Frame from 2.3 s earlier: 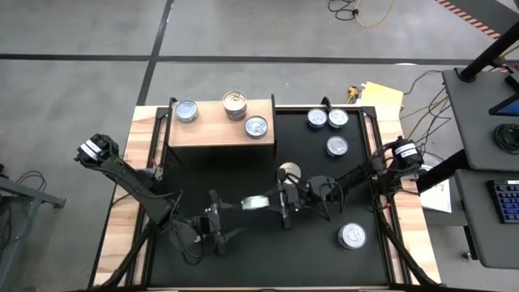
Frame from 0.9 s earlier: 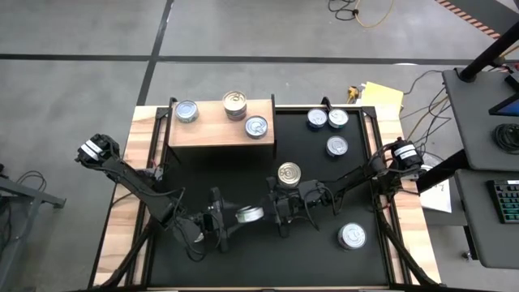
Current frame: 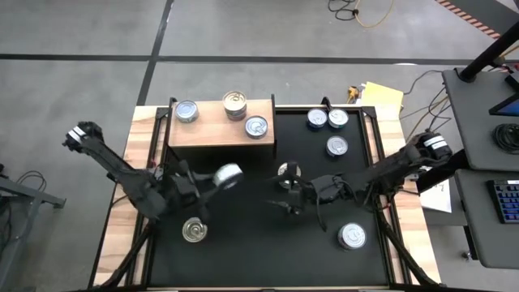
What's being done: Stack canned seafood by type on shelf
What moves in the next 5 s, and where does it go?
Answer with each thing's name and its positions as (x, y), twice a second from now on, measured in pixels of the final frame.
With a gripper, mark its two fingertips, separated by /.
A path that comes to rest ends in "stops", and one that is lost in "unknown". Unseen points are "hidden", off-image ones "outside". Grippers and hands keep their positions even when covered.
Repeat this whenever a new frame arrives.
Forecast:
flat silver seafood can: (228, 176) (226, 187) (234, 195) (231, 192) (229, 187) (229, 189) (229, 188) (230, 189) (231, 190) (233, 192) (236, 187)
left gripper: (219, 174)/(225, 185) (219, 188)/(217, 192) (228, 195)/(224, 198) (224, 192)/(222, 196) (222, 188)/(220, 192) (222, 190)/(220, 194) (222, 189)/(220, 193) (223, 189)/(221, 193) (225, 190)/(222, 194) (227, 192)/(224, 196) (226, 187)/(225, 197)
right gripper: (264, 180)/(266, 202) (267, 202)/(268, 211) (262, 200)/(262, 208) (256, 199)/(257, 206) (252, 191)/(253, 198) (242, 190)/(246, 195) (240, 189)/(244, 195) (239, 190)/(243, 195) (238, 192)/(241, 196) (238, 194)/(241, 197) (240, 189)/(243, 193)

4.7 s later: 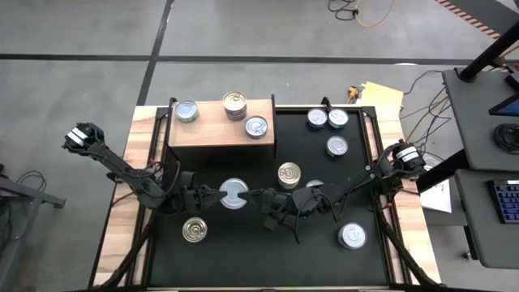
flat silver seafood can: (234, 193) (237, 184) (243, 170) (247, 184) (241, 187) (242, 186) (243, 185) (243, 185) (243, 185) (243, 185) (239, 179)
left gripper: (228, 192)/(225, 196) (225, 184)/(225, 198) (221, 176)/(225, 201) (230, 184)/(231, 205) (232, 186)/(233, 205) (231, 184)/(234, 202) (231, 183)/(235, 200) (233, 184)/(236, 200) (235, 184)/(236, 199) (237, 186)/(235, 195) (234, 181)/(232, 189)
right gripper: (238, 194)/(241, 198) (241, 185)/(244, 189) (247, 173)/(250, 178) (250, 182)/(254, 191) (244, 184)/(248, 194) (245, 184)/(249, 193) (246, 183)/(251, 192) (246, 183)/(251, 192) (246, 183)/(251, 192) (246, 183)/(251, 192) (246, 179)/(253, 193)

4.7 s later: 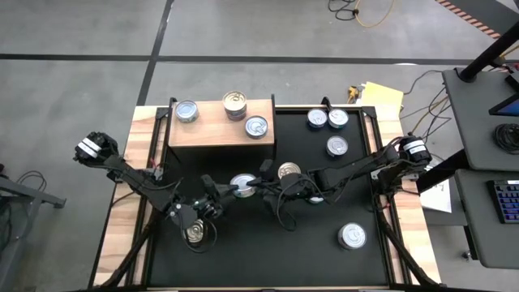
flat silver seafood can: (243, 185) (236, 176) (221, 165) (202, 152) (198, 148) (195, 146) (197, 145) (191, 135) (182, 124) (183, 117) (188, 116)
left gripper: (238, 187)/(235, 194) (231, 178)/(230, 185) (217, 166)/(216, 174) (198, 151)/(197, 161) (195, 148)/(194, 158) (192, 146)/(191, 157) (194, 147)/(193, 157) (187, 136)/(190, 146) (179, 126)/(184, 134) (182, 118)/(186, 127) (186, 117)/(189, 127)
right gripper: (246, 183)/(251, 192) (247, 176)/(254, 193) (250, 168)/(255, 187) (253, 163)/(255, 179) (250, 152)/(251, 169) (262, 144)/(259, 161) (264, 145)/(262, 163) (264, 146)/(262, 164) (264, 146)/(263, 164) (264, 146)/(263, 164) (257, 144)/(256, 162)

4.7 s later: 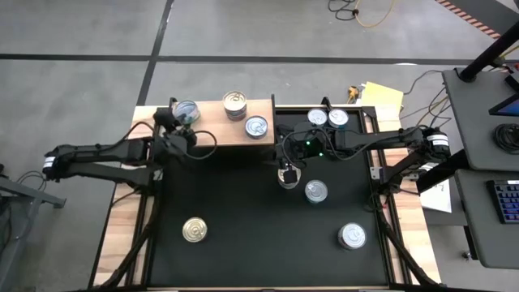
flat silver seafood can: (185, 114) (190, 118) (195, 121) (198, 124) (200, 127) (209, 131) (210, 128) (213, 126) (217, 124) (211, 114) (202, 110)
left gripper: (184, 116)/(188, 125) (187, 118)/(190, 128) (190, 121)/(192, 131) (192, 123)/(193, 134) (194, 126)/(194, 136) (204, 130)/(202, 140) (202, 123)/(203, 137) (205, 122)/(206, 135) (210, 122)/(210, 133) (204, 114)/(206, 123) (196, 110)/(199, 118)
right gripper: (264, 146)/(263, 164) (253, 143)/(252, 160) (241, 139)/(242, 156) (228, 133)/(229, 150) (212, 122)/(214, 139) (211, 127)/(213, 142) (213, 125)/(216, 137) (216, 124)/(219, 135) (219, 122)/(222, 133) (222, 115)/(225, 129) (228, 107)/(229, 123)

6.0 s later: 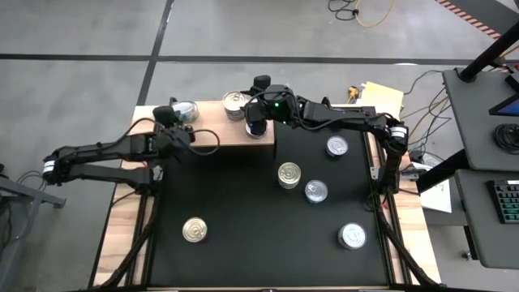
flat silver seafood can: (183, 112) (183, 112) (183, 112) (184, 112) (184, 112) (185, 111) (186, 112) (190, 114) (205, 134) stops
left gripper: (180, 113)/(186, 121) (179, 112)/(184, 121) (179, 112)/(185, 121) (180, 112)/(186, 121) (179, 111)/(186, 121) (177, 108)/(188, 122) (175, 104)/(190, 125) (176, 103)/(191, 126) (178, 105)/(192, 128) (188, 120)/(200, 140) (189, 121)/(200, 138)
right gripper: (240, 92)/(240, 108) (240, 92)/(240, 108) (240, 92)/(240, 108) (240, 92)/(240, 108) (240, 92)/(240, 108) (240, 92)/(240, 108) (240, 92)/(240, 108) (240, 92)/(240, 108) (242, 98)/(242, 114) (247, 115)/(247, 126) (243, 127)/(244, 135)

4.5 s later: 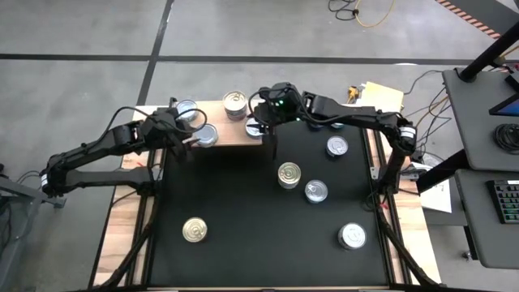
left gripper: (188, 120)/(200, 140) (189, 121)/(200, 138) (190, 122)/(199, 137) (196, 126)/(203, 133) (196, 127)/(202, 134) (195, 127)/(200, 135) (197, 130)/(202, 136) (199, 131)/(204, 138) (200, 133)/(206, 140) (202, 132)/(206, 138) (204, 130)/(205, 135)
right gripper: (247, 115)/(247, 126) (243, 127)/(244, 135) (239, 139)/(241, 144) (231, 150)/(233, 154) (216, 149)/(217, 153) (200, 145)/(200, 150) (206, 135)/(199, 148) (207, 136)/(199, 149) (208, 136)/(200, 150) stops

